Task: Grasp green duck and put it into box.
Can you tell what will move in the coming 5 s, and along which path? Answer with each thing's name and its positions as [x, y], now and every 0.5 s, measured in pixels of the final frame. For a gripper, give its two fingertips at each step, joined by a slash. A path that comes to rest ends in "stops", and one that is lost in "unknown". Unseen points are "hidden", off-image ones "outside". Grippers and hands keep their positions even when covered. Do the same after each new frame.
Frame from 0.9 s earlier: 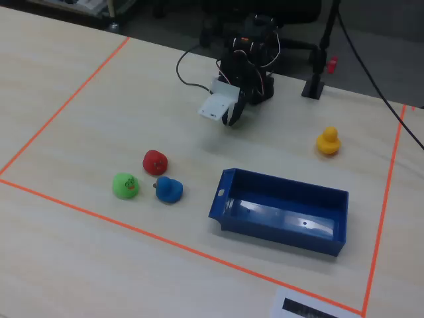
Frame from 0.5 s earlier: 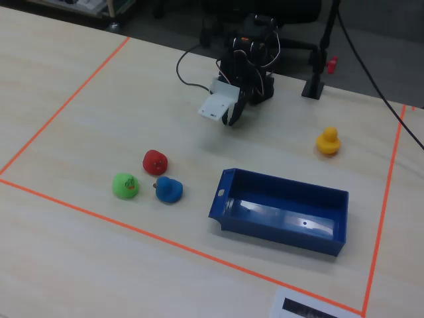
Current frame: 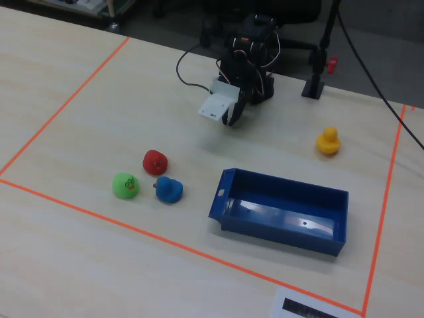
gripper: [227, 126]/[227, 126] [227, 126]/[227, 126] [227, 126]/[227, 126] [227, 125]/[227, 126] [223, 124]/[229, 127] [201, 107]/[215, 116] [151, 115]/[166, 127] [122, 155]/[136, 168] [114, 170]/[127, 185] [115, 175]/[128, 189] [117, 178]/[129, 191]

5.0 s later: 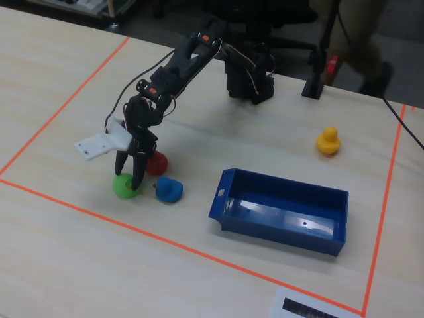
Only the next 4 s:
green rubber duck: [125, 185] [123, 182] [180, 154] [231, 164] [277, 198] [279, 209] stops
gripper: [117, 178]/[129, 191] [120, 181]/[122, 183] [148, 147]/[150, 150] [270, 157]/[276, 158] [279, 195]/[290, 198] [237, 151]/[241, 152] [216, 112]/[216, 112] [222, 131]/[222, 131] [227, 126]/[228, 126]

